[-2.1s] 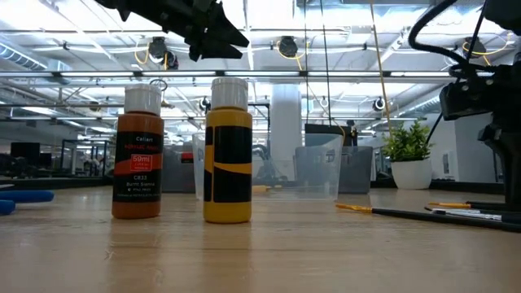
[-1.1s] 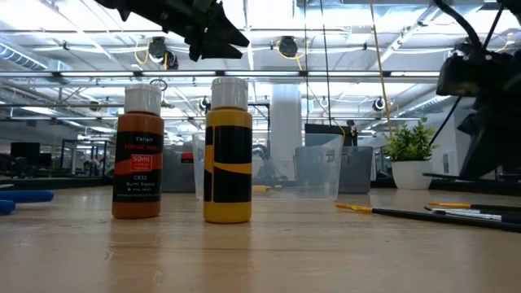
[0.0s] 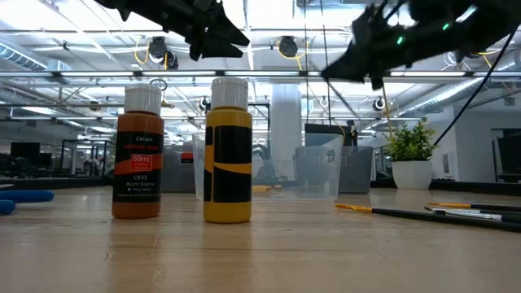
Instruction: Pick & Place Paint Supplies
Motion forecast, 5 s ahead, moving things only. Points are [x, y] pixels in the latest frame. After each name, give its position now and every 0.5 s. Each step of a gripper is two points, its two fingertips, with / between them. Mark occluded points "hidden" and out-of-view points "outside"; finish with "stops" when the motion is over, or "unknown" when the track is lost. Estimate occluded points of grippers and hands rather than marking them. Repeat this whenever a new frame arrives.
thin black paintbrush: [341, 98] [335, 132] [334, 142] hidden hidden hidden hidden hidden hidden hidden hidden
robot's right gripper: [321, 72]/[321, 72] [319, 114]/[319, 114] [319, 116]/[323, 118] [314, 115]/[319, 117] [306, 127]/[311, 127] [310, 169]/[312, 166] [309, 162]/[311, 159] [311, 123]/[313, 124] outside outside [490, 111]/[462, 123]

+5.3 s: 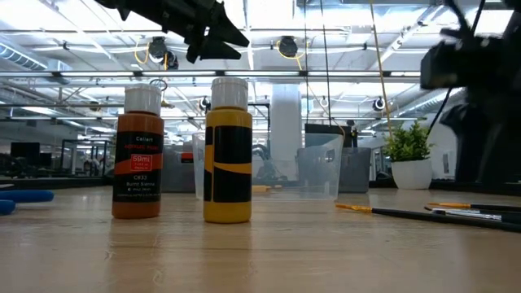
small orange-tipped paintbrush: [488, 207] [488, 207] [504, 206] [515, 205] [518, 206] [511, 208] [506, 210] [506, 210] [506, 210] [492, 209] [477, 208]
robot's right gripper: [478, 182]/[460, 182] [466, 210]/[457, 206] [442, 187]/[438, 186] outside outside [509, 187]/[508, 187] [516, 183]/[497, 180] [506, 195]/[479, 188] outside/[519, 211] outside outside

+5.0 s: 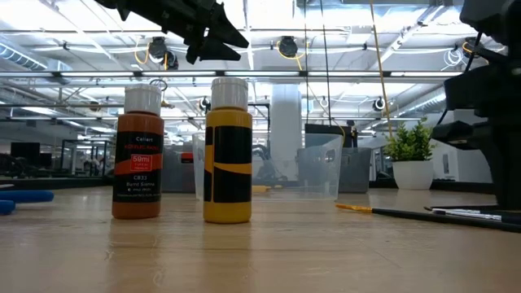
small orange-tipped paintbrush: [477, 208] [457, 203] [446, 135] [363, 204] [327, 206] [299, 207] stops
long orange-tipped paintbrush: [436, 217] [436, 217] [436, 217] [440, 216] [431, 221] [422, 226] [417, 228] stops
fine paintbrush with silver ferrule: [493, 213] [493, 213] [493, 213] [493, 213] [493, 213] [493, 213] [493, 214] [490, 210] [471, 183] [357, 101] [316, 91]
wide paintbrush with silver ferrule: [503, 218] [503, 218] [503, 218] [503, 218] [504, 219] [504, 220] [506, 222] [516, 229] stops
robot's left gripper: [241, 57]/[248, 45] [241, 57]/[248, 45] [241, 56]/[248, 44] [241, 57]/[248, 45] [240, 59]/[248, 46] [240, 60]/[247, 47] [240, 60]/[248, 46] [236, 68]/[245, 52] [236, 68]/[245, 52] [237, 65]/[246, 49] [239, 62]/[248, 46]
robot's right gripper: outside [474, 195]/[474, 195] [420, 120]/[420, 120] [345, 71]/[345, 71] [394, 120]/[367, 130] [464, 174]/[430, 178] [456, 221]/[430, 220] [471, 247]/[461, 242] [449, 229]/[449, 229] [343, 73]/[343, 74] [317, 50]/[318, 50]

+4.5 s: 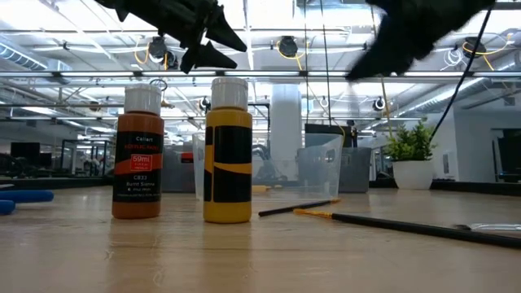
fine paintbrush with silver ferrule: [357, 101] [316, 91] [338, 137] [335, 135] [331, 133] hidden hidden hidden hidden hidden hidden
plant in white pot: [411, 155] [411, 155] [411, 155] [411, 155] [411, 155] [411, 155] [411, 155] [411, 155] [406, 155] [401, 155] [400, 155]
robot's left gripper: [237, 65]/[246, 49] [239, 62]/[248, 46] [239, 62]/[248, 46] [240, 61]/[248, 45] [240, 61]/[248, 45] [240, 61]/[248, 45] [240, 61]/[248, 45] [241, 57]/[250, 40] [243, 53]/[252, 35] stops
robot's right gripper: [343, 73]/[343, 74] [317, 50]/[318, 50] [335, 104]/[335, 104] [335, 108]/[335, 108] [331, 97]/[331, 97] [335, 112]/[335, 112] [319, 103]/[320, 104] [345, 50]/[337, 66] [412, 49]/[382, 77] [498, 226]/[448, 216] [469, 249]/[449, 241]

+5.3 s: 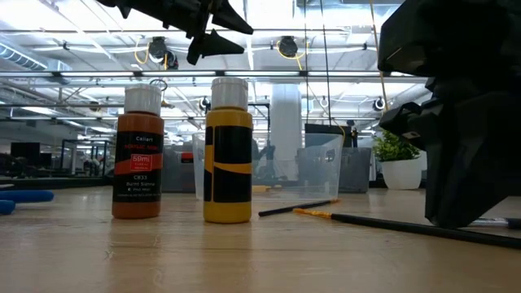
wide paintbrush with silver ferrule: [511, 223] [476, 179] [353, 69] [341, 113] [335, 140] hidden hidden hidden hidden hidden hidden
robot's left gripper: [244, 50]/[253, 32] [245, 50]/[253, 31] [246, 42]/[255, 24] [245, 47]/[252, 33] [244, 48]/[252, 34] [243, 49]/[252, 35] [243, 49]/[252, 35] [242, 53]/[244, 33] outside [159, 32]/outside [207, 51]/[182, 19]
robot's right gripper: [469, 256]/[464, 254] [398, 163]/[398, 163] [306, 35]/[306, 35] [300, 86]/[300, 86] [319, 119]/[319, 119] [321, 125]/[321, 125] [322, 130]/[328, 131] [316, 54]/[316, 66] outside outside outside

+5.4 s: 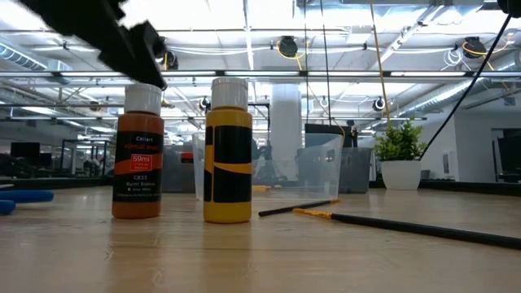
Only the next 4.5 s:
burnt sienna paint bottle: [138, 152] [140, 152] [138, 152] [175, 62] [193, 97] [212, 133] hidden hidden hidden hidden
robot's left gripper: [166, 89]/[136, 64] [169, 114]/[143, 97] [160, 110]/[146, 99] [181, 37]/[178, 27] [196, 69]/[200, 66] [209, 113]/[215, 110] [217, 137]/[224, 135] [221, 146]/[228, 144] [218, 144]/[230, 142] [212, 55]/[215, 33]

